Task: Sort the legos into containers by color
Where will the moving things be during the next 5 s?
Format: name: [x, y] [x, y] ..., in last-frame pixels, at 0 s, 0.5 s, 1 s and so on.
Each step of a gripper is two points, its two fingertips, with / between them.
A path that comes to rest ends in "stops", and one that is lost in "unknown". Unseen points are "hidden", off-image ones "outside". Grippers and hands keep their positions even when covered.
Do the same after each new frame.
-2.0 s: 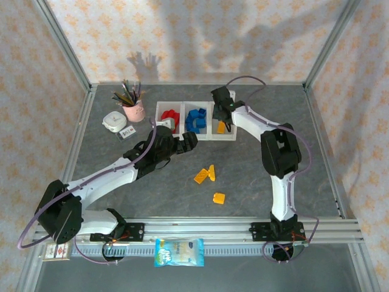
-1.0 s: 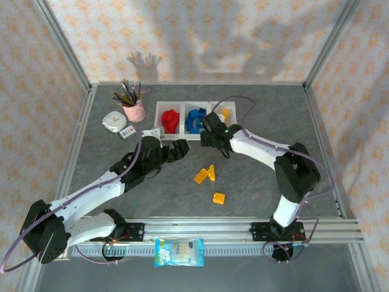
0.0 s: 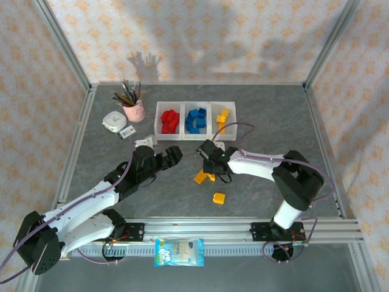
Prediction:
yellow sloped lego brick: [211, 173] [211, 173] [213, 172] [223, 136] hidden [229, 128] stops
robot's left gripper: [163, 157]/[179, 150] [164, 157]/[180, 150] [164, 157]/[180, 151] [173, 151]/[189, 144] [183, 143]/[199, 137] [182, 140]/[198, 135] [167, 150]/[184, 145] [160, 157]/[177, 151] [157, 157]/[174, 151] stops
robot's right gripper: [209, 166]/[218, 167] [209, 166]/[214, 166] [211, 164]/[214, 164] [223, 127]/[227, 128] [227, 113]/[232, 114] [224, 112]/[233, 114] [204, 144]/[217, 144] [194, 171]/[211, 173] [193, 173]/[207, 174] [195, 173]/[203, 174] [203, 158]/[210, 159]

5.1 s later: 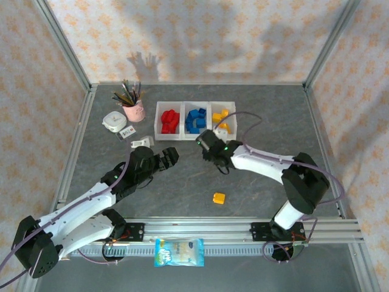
small yellow lego brick: [219, 198] [219, 198] [219, 198] [219, 198] [219, 198] hidden hidden hidden [222, 123] stops
robot's left gripper: [157, 158]/[175, 151] [166, 150]/[184, 144] [167, 148]/[184, 142] [168, 153]/[186, 148] [168, 164]/[185, 161] [167, 167]/[184, 164] [167, 166]/[184, 163] [169, 145]/[187, 140] [173, 136]/[191, 131] [152, 124]/[171, 116] [99, 148]/[119, 137]
robot's right gripper: [209, 151]/[216, 152] [222, 118]/[229, 120] [219, 117]/[232, 119] [216, 150]/[233, 151] [208, 184]/[229, 187] [210, 194]/[224, 196] [212, 189]/[221, 190] [224, 126]/[233, 129] [220, 110]/[231, 112] [239, 101]/[260, 107] [283, 139]/[301, 151]

